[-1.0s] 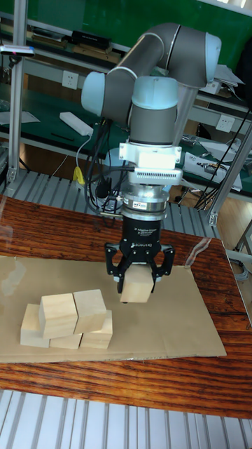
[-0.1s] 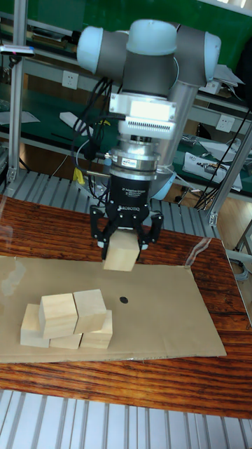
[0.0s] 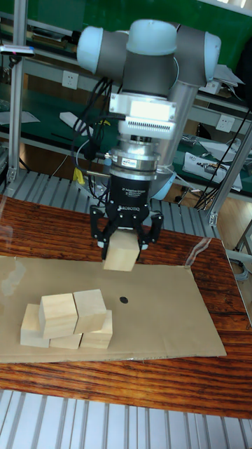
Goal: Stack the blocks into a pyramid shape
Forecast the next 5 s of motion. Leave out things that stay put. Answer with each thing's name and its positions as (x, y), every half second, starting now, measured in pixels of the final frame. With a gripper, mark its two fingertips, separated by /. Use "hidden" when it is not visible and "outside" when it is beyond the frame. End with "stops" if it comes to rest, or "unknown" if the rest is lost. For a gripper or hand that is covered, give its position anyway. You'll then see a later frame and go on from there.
wooden block: (122, 251) (106, 258) (90, 266) (87, 273) (84, 282) (83, 287) (82, 289) (80, 290) (80, 291) (80, 293) (82, 295)
black two-finger gripper: (104, 259)/(137, 262) (87, 267)/(122, 269) (70, 275)/(107, 276) (68, 283)/(104, 283) (65, 293)/(101, 291) (64, 298)/(100, 296) (63, 299)/(99, 297) (62, 301)/(98, 298) (62, 302)/(98, 299) (64, 304)/(99, 301) (66, 306)/(101, 302)

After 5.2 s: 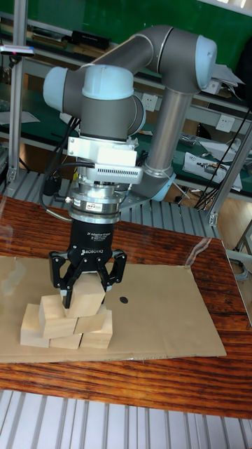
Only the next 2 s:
wooden block: (83, 296) (80, 296) (78, 297) stops
black two-finger gripper: (67, 307)/(102, 303) (62, 304)/(101, 299) (58, 300)/(101, 295) (56, 290)/(100, 284) (55, 281)/(99, 275)

